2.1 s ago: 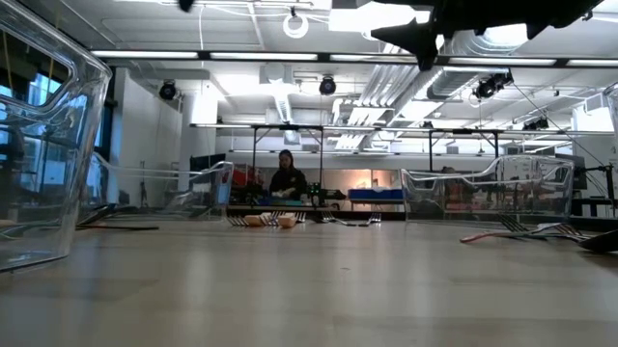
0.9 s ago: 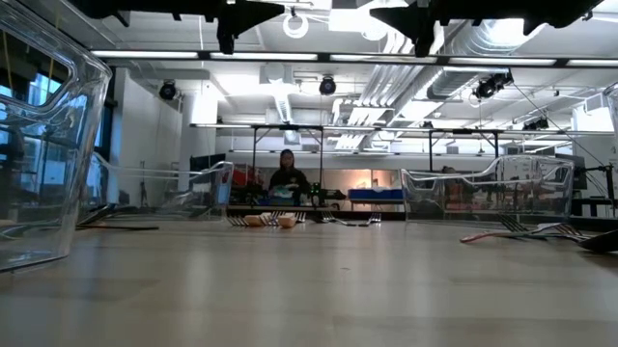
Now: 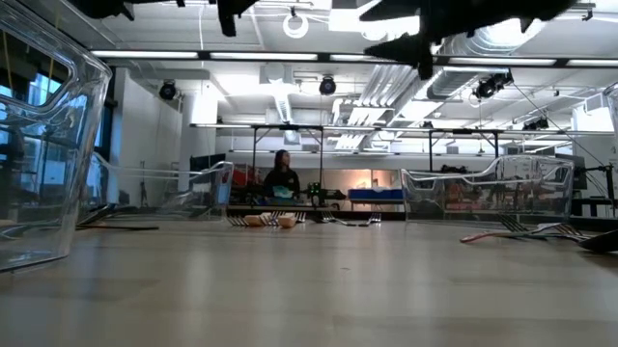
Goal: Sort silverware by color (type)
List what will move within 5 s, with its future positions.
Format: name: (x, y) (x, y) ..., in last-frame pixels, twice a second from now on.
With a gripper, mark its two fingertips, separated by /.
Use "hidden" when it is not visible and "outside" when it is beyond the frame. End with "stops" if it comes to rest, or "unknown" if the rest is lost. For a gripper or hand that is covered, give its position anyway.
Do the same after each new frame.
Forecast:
fork with thick wooden handle: (292, 220) (292, 220) (292, 220) (291, 219) (290, 209) (337, 175) (383, 141) (355, 41) (342, 8) (329, 7) (320, 7)
robot's right gripper: (356, 25)/(362, 53) (286, 131)/(309, 146) (274, 211)/(302, 216) (289, 224)/(316, 225) (318, 230)/(322, 229) (357, 183)/(360, 181) (399, 147)/(402, 149) (351, 26)/(353, 31) (342, 5)/(342, 11) (324, 7)/(325, 13) (322, 11)/(322, 18)

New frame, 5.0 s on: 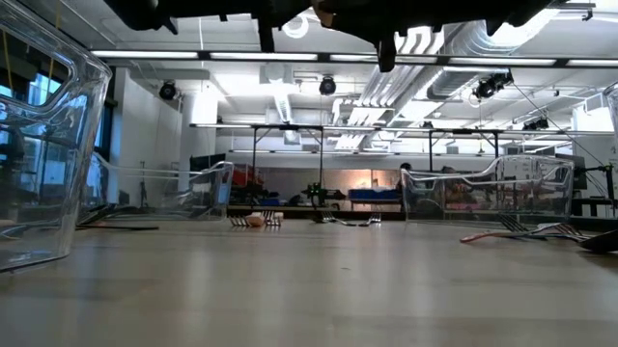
fork with thick wooden handle: (320, 8) (314, 11) (280, 17) (232, 16) (230, 7) (219, 6) (200, 6) hidden hidden hidden hidden
robot's left gripper: outside outside (289, 3)/outside (243, 6)/(242, 0) outside outside outside outside outside outside outside
robot's right gripper: (322, 12)/(322, 18) (321, 9)/(323, 28) (362, 26)/(366, 55) outside/(379, 26) outside/(356, 5) outside outside (363, 9)/(363, 9) (365, 34)/(365, 34) (367, 40)/(367, 40) (367, 41)/(367, 41)

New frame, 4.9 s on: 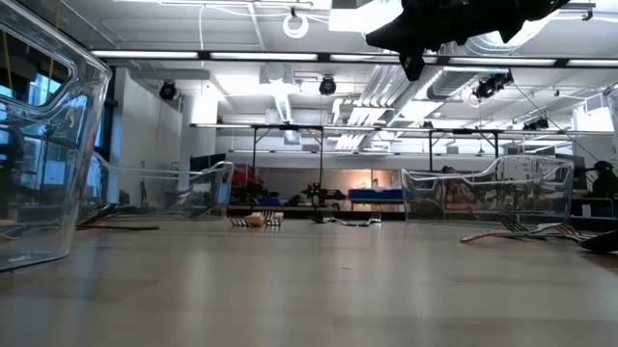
robot's left gripper: outside outside outside outside (273, 5)/outside (281, 14)/(281, 5) (281, 18)/outside (281, 13)/(281, 12) (281, 11)/(281, 11) (281, 13)/(281, 13) (281, 17)/(281, 17)
robot's right gripper: (367, 41)/(367, 41) (367, 41)/(367, 41) (367, 42)/(367, 42) (368, 42)/(368, 42) (364, 28)/(364, 28) (364, 25)/(364, 25) (363, 22)/(363, 22) (363, 22)/(363, 22) (362, 11)/(362, 11) (454, 45)/(445, 64) (533, 161)/(507, 169)

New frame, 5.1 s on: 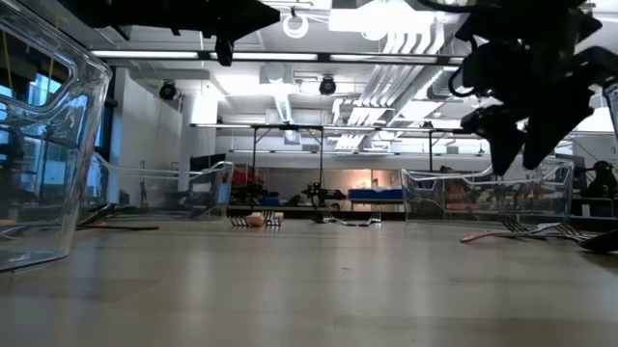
metal fork with pink-tipped handle: (523, 232) (523, 232) (523, 234) (526, 234) (513, 188) (457, 126) (380, 75) (330, 44) (360, 83) (445, 126) (464, 157)
robot's left gripper: (281, 17)/(281, 17) (280, 21)/(280, 21) (280, 24)/(280, 24) (280, 24)/(280, 24) (280, 24)/(280, 24) (266, 2)/(266, 2) stops
robot's right gripper: (522, 169)/(497, 175) (544, 219)/(522, 219) (551, 242)/(530, 240) (539, 242)/(537, 241) (520, 198)/(520, 198) (407, 122)/(407, 122) (321, 48)/(321, 48) (317, 36)/(317, 36) (354, 89)/(354, 89) (434, 129)/(434, 129) (477, 173)/(477, 173)

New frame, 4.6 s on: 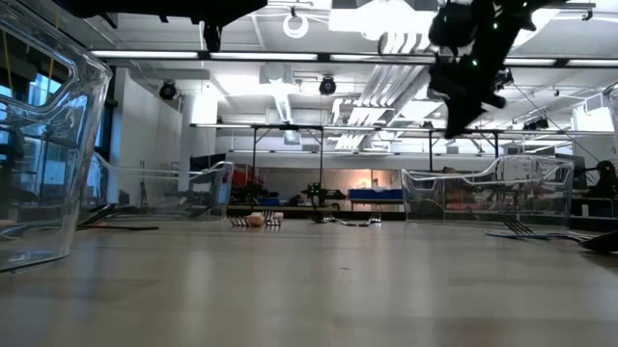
metal fork with pink-tipped handle: (463, 135) (464, 162) (465, 190) (465, 217) stops
robot's right gripper: (452, 143)/(452, 143) (477, 182)/(477, 182) (474, 210)/(474, 210) (469, 213)/(471, 213) (467, 213)/(473, 213) (466, 214)/(476, 213) (465, 159)/(475, 161) (436, 80)/(445, 88) (409, 19)/(410, 37) outside outside

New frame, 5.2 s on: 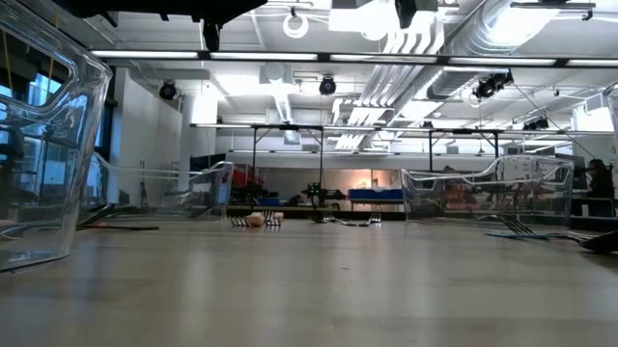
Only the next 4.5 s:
utensil with thin black handle: (100, 227) (100, 227) (100, 227) (100, 227) (100, 227) (103, 228) (109, 228) (160, 169) (222, 95) (284, 21)
robot's left gripper: outside (267, 17)/(268, 16) (174, 109)/(182, 100) (129, 164)/(138, 158) (104, 212)/(112, 214) (99, 227)/(107, 231) (106, 230)/(106, 230) (109, 203)/(109, 203) (249, 38)/(249, 38) outside
robot's right gripper: outside outside (360, 1)/(360, 1) (360, 3)/(360, 3) (361, 6)/(361, 6) (362, 9)/(362, 9) (362, 9)/(362, 9) (362, 9)/(362, 9) outside outside

